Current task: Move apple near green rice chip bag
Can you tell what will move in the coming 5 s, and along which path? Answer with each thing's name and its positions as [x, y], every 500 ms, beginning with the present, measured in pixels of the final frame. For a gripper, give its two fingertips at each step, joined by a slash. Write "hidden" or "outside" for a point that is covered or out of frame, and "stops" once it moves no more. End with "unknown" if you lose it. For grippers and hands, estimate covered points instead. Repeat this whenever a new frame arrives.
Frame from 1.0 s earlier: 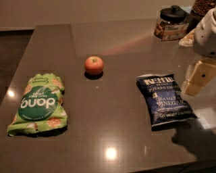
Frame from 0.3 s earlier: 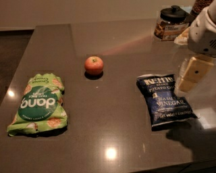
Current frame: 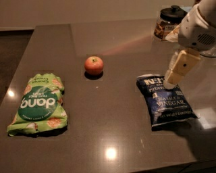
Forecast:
red apple: [94, 66] [94, 66] [94, 66] [94, 66] [94, 66] [94, 66] [92, 68] [89, 72] [83, 79] [80, 85] [80, 86]
robot gripper: [168, 87]/[166, 39] [142, 73]/[146, 32] [118, 69]/[124, 33] [107, 72]/[113, 40] [97, 74]/[103, 46] [90, 75]/[94, 55] [89, 76]/[90, 61] [87, 81]/[86, 65] [83, 89]/[79, 72] [80, 95]/[76, 77] [79, 97]/[75, 78]

